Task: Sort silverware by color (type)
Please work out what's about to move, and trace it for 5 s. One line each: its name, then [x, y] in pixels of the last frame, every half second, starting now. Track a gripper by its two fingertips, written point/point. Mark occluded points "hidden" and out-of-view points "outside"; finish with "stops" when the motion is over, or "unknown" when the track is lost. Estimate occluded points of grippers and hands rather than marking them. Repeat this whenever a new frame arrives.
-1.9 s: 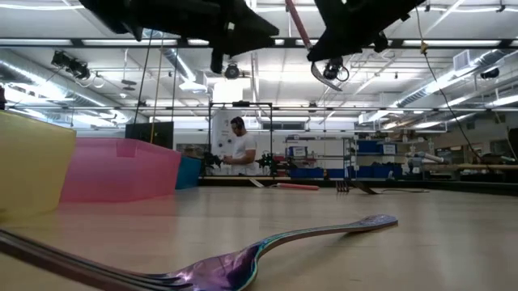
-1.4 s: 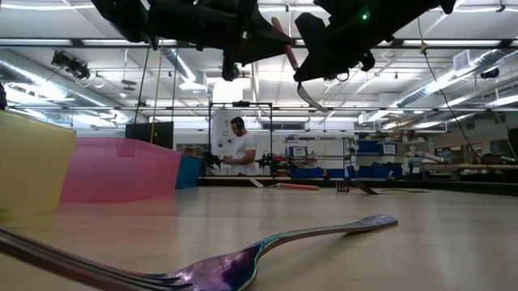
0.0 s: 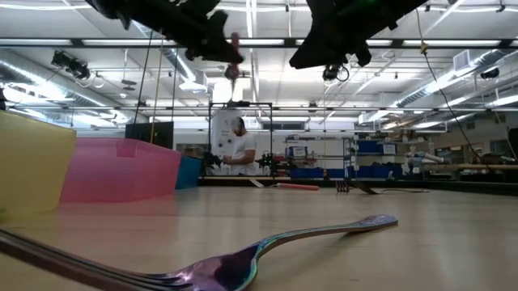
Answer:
red-handled utensil: [233, 71] [192, 106] [159, 133] hidden hidden hidden hidden hidden hidden hidden hidden
robot's left gripper: [242, 57]/[243, 56] [171, 102]/[172, 104] [160, 135]/[161, 137] [163, 135]/[165, 138] [174, 125]/[178, 127] [215, 97]/[217, 94] [230, 49]/[226, 40] [232, 34]/[226, 25] stops
robot's right gripper: [291, 65]/[295, 67] [292, 69]/[296, 72] [294, 73]/[298, 75] [296, 78]/[300, 80] [294, 100]/[298, 101] [313, 136]/[318, 137] [332, 147]/[337, 150] [341, 148]/[347, 150] [317, 138]/[322, 141] [333, 172]/[339, 174] [340, 186]/[347, 187]

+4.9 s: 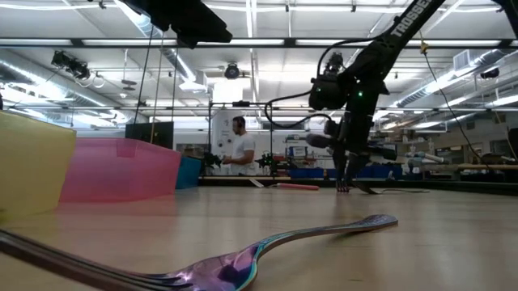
iridescent metal fork: [343, 188] [343, 188] [340, 188] [339, 188] [339, 188] [343, 189] [343, 159] [339, 104] [342, 44] [320, 36] [308, 44]
robot's left gripper: [230, 37]/[224, 28] [229, 38]/[224, 29] [229, 38]/[224, 29] [229, 38]/[224, 30] [229, 38]/[224, 29] [229, 39]/[223, 30] [227, 42]/[221, 34] [231, 47]/[226, 40] [267, 38]/[268, 28] [292, 33]/[295, 21] [293, 34]/[296, 21]
robot's right gripper: [337, 185]/[343, 186] [343, 187]/[350, 188] [342, 187]/[349, 188] [339, 186]/[345, 188] [337, 191]/[343, 192] [344, 195]/[345, 195] [341, 175]/[341, 176] [331, 104]/[331, 105] [336, 39]/[337, 39] [310, 28]/[310, 28] [301, 28]/[301, 28]

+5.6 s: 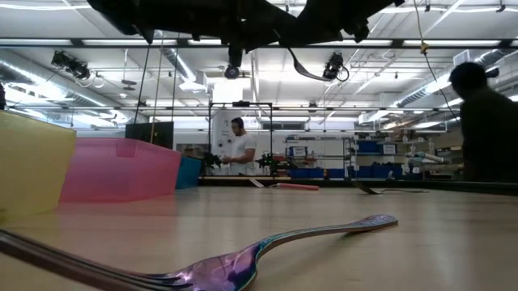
iridescent metal fork: [295, 55] [286, 72] [209, 168] [189, 192] [187, 192] [186, 192] [186, 192] [186, 192] [186, 192] [188, 192] [215, 192]
robot's left gripper: [293, 33]/[296, 25] [294, 31]/[294, 30] [285, 44]/[285, 44] [259, 93]/[260, 91] [222, 133]/[227, 129] [211, 167]/[216, 165] [222, 151]/[226, 149] [238, 31]/[239, 26] outside [228, 13]/[229, 8] [226, 17]/[228, 13]
robot's right gripper: [282, 43]/[282, 43] [283, 46]/[284, 46] [287, 39]/[290, 40] [289, 38]/[293, 39] [289, 39]/[293, 39] [289, 39]/[293, 39] [283, 40]/[287, 41] [249, 69]/[251, 72] [201, 95]/[203, 97] [175, 171]/[178, 171] [209, 198]/[212, 197]

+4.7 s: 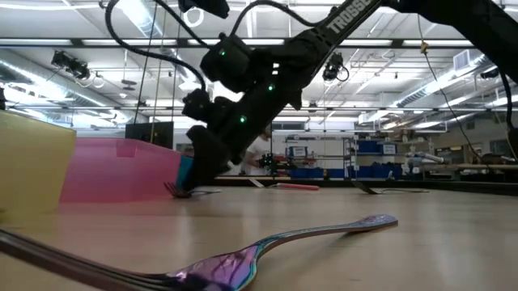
iridescent metal fork: [189, 192] [232, 193] [266, 192] [266, 192] [266, 192] [265, 192] [265, 192] [265, 192] [261, 192] [263, 192] [265, 192]
robot's right gripper: [182, 189]/[185, 189] [223, 200]/[226, 200] [242, 179]/[245, 179] [257, 181]/[261, 181] [260, 190]/[265, 190] [258, 190]/[263, 190] [254, 188]/[259, 188] [253, 187]/[258, 187] [247, 194]/[253, 195] [247, 188]/[252, 188] [252, 186]/[257, 186]

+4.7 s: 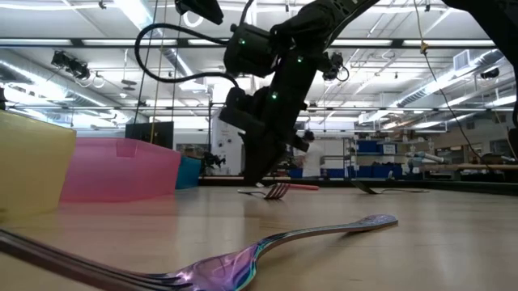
iridescent metal fork: [265, 192] [265, 192] [263, 192] [267, 193] [268, 193] [269, 193] [274, 185] [301, 130] [342, 40] [348, 7] [326, 24]
robot's left gripper: [221, 22]/[222, 19] [221, 22]/[222, 19] [221, 22]/[222, 19] [221, 23]/[221, 19] [221, 23]/[221, 19] [222, 31]/[223, 28] [224, 36]/[225, 33] [214, 47]/[215, 44] [222, 48]/[223, 45] [256, 77]/[258, 73] [253, 54]/[254, 48]
robot's right gripper: [246, 182]/[251, 183] [251, 189]/[256, 189] [250, 194]/[255, 194] [259, 180]/[264, 180] [246, 182]/[257, 182] [251, 197]/[261, 197] [262, 202]/[262, 201] [279, 143]/[280, 143] [324, 32]/[325, 32] outside [311, 19]/[311, 19]

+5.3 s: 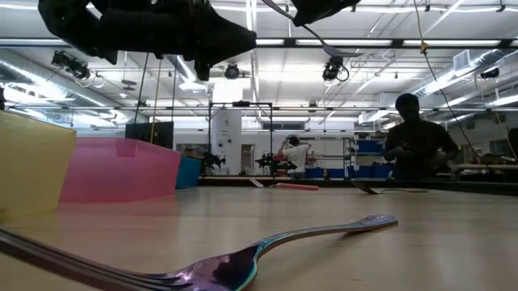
iridescent metal fork: [313, 34] [302, 44] [291, 55] [269, 67] [247, 80] [209, 91] [148, 101] [87, 112] [52, 113] [42, 128] hidden
pink plastic bin: [115, 170] [115, 170] [115, 170] [115, 170] [115, 170] [115, 170] [115, 170] [115, 170] [112, 170] [100, 170] [100, 170]
robot's left gripper: [254, 42]/[255, 36] [255, 42]/[254, 35] [255, 39]/[255, 31] [255, 36]/[255, 33] [254, 43]/[254, 43] [188, 53]/[188, 53] [109, 86]/[109, 86] [104, 104]/[104, 103] [68, 107]/[68, 107] [57, 121]/[56, 120] [83, 125]/[81, 122]
robot's right gripper: [299, 25]/[300, 25] [289, 34]/[290, 34] [274, 46]/[274, 46] [265, 49]/[265, 49] [259, 57]/[260, 56] [270, 40]/[272, 38] [282, 72]/[284, 71] [283, 75]/[285, 73] [283, 79]/[285, 77] [283, 84]/[285, 82] [284, 85]/[286, 84]

